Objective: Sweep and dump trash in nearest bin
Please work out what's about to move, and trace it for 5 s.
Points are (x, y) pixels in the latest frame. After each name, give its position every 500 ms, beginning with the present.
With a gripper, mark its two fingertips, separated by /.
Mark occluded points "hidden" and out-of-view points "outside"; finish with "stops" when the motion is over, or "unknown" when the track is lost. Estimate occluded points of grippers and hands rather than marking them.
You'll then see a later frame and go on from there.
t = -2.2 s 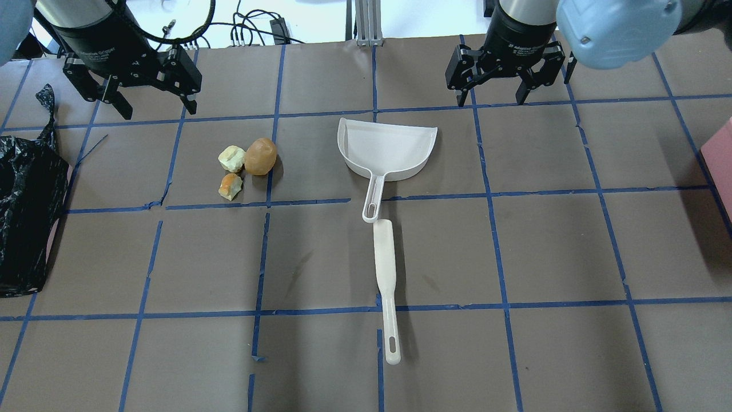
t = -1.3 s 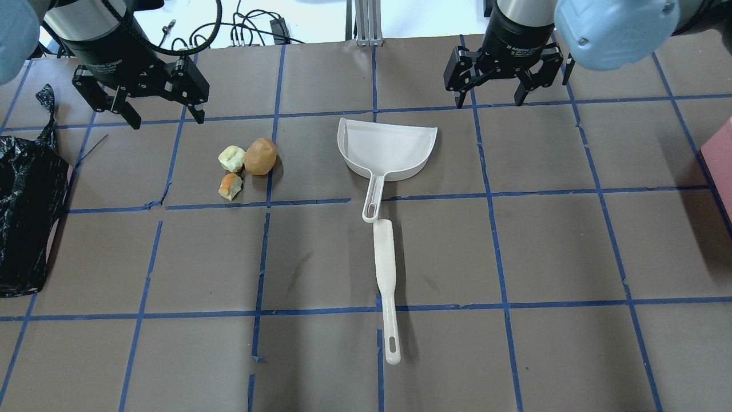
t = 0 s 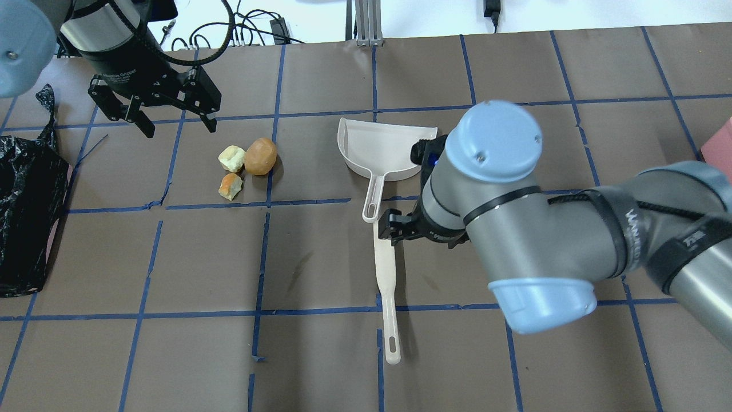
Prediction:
white dustpan: (385, 158) (385, 158) (385, 158) (385, 158) (385, 158) (385, 158) (385, 158) (386, 158) (386, 156) (385, 146) (380, 121)
white hand brush: (388, 286) (388, 286) (388, 286) (388, 286) (388, 286) (388, 286) (387, 287) (386, 284) (383, 274) stops
robot's left gripper: (157, 135)/(214, 130) (194, 160)/(248, 160) (232, 168)/(282, 170) (289, 164)/(335, 168) (333, 175)/(377, 177) (353, 193)/(397, 194) (357, 202)/(399, 201) (358, 207)/(398, 206) (370, 208)/(389, 207) (371, 199)/(387, 199) (371, 173)/(386, 172)
robot's right gripper: (396, 240)/(448, 243) (380, 291)/(430, 291) (369, 314)/(418, 314) (372, 329)/(420, 327) (366, 323)/(412, 323) (367, 318)/(408, 318) (375, 319)/(401, 319) (381, 319)/(394, 319) (377, 306)/(391, 306) stops

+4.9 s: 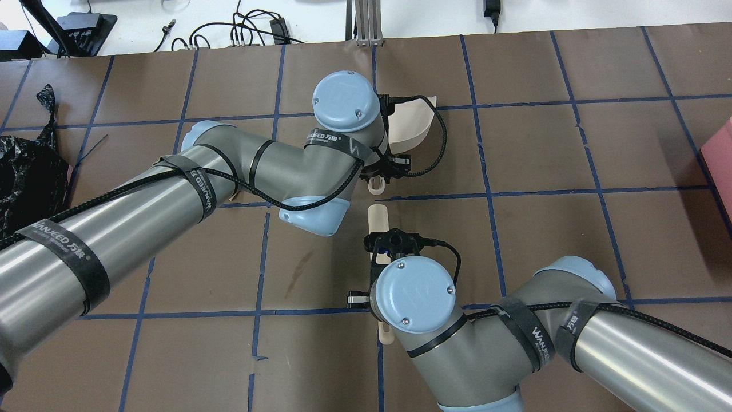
white dustpan: (387, 129) (353, 99) (291, 91) (230, 120) (167, 151) (133, 164) (137, 173) (150, 183) (155, 186) (160, 185) (168, 182)
white hand brush: (382, 269) (382, 268) (379, 261) (355, 223) (342, 196) (320, 159) (301, 150) (285, 153) (254, 164) (222, 171) (195, 174)
robot's left gripper: (373, 180)/(388, 180) (333, 146)/(350, 146) (245, 136)/(261, 140) (162, 154)/(174, 162) (75, 176)/(80, 188) (39, 183)/(41, 196) (62, 182)/(63, 194) (73, 190)/(72, 202) (79, 192)/(79, 204) (84, 193)/(84, 205) (94, 189)/(94, 201)
robot's right gripper: (376, 301)/(390, 301) (377, 300)/(391, 300) (373, 292)/(387, 292) (350, 254)/(364, 254) (338, 227)/(351, 226) (318, 184)/(331, 184) (311, 173)/(323, 172) (291, 181)/(303, 179) (271, 198)/(282, 196) (239, 203)/(251, 202) (208, 209)/(221, 208)

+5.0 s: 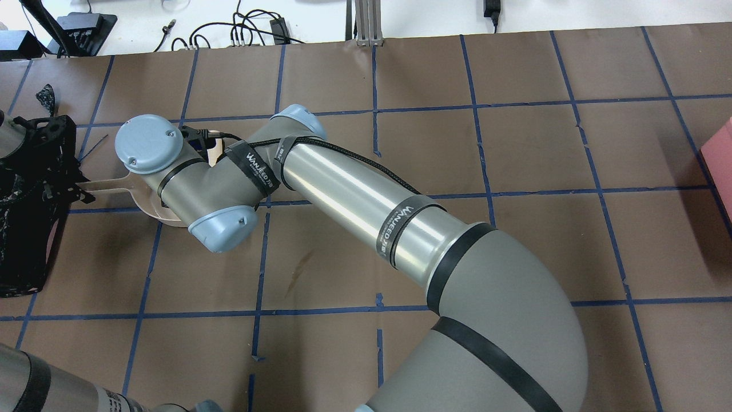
white dustpan: (168, 182) (170, 181) (172, 180) (175, 178) (178, 172) (169, 160) (151, 146) (91, 131) (22, 132) hidden hidden
white hand brush: (194, 174) (172, 175) (168, 171) (183, 146) (223, 134) (272, 133) (320, 139) (359, 182) (392, 246) (381, 289) (375, 293)
brown potato-shaped roll: hidden hidden hidden hidden (196, 165) (186, 155) (167, 141) (103, 127) (34, 128) hidden hidden
pale yellow bread chunk: hidden hidden hidden hidden (191, 137) (179, 127) (158, 113) (87, 98) (16, 96) hidden hidden
orange-crusted bread chunk: hidden hidden hidden hidden (209, 189) (201, 178) (186, 164) (130, 145) (50, 139) hidden hidden
robot's left gripper: (94, 189)/(94, 201) (95, 189)/(95, 200) (96, 188)/(96, 199) (100, 187)/(100, 198) (105, 182)/(106, 194) (98, 175)/(100, 187) (79, 170)/(82, 182) (20, 170)/(26, 181) outside outside outside
robot's right gripper: (207, 209)/(220, 208) (178, 214)/(191, 214) (178, 215)/(191, 215) (204, 195)/(217, 194) (244, 179)/(257, 177) (288, 160)/(300, 159) (327, 178)/(340, 177) (360, 222)/(374, 221) (387, 283)/(403, 284) (375, 323)/(390, 323) (367, 329)/(381, 328)

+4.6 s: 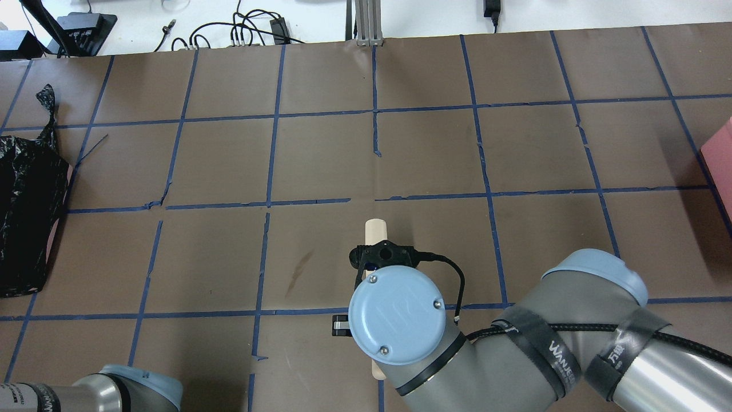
white hand brush: (377, 295) (375, 293) (376, 287) (381, 282) (382, 282) (381, 283) (387, 284) (395, 284) (403, 285) stops
robot's right gripper: (372, 327)/(387, 327) (367, 328)/(381, 328) (373, 319)/(387, 318) (380, 311)/(393, 311) (378, 313)/(392, 312) (377, 316)/(391, 315) (373, 316)/(396, 315) (358, 295)/(407, 294) (376, 237)/(425, 238) (411, 175)/(464, 177) (449, 109)/(507, 108)

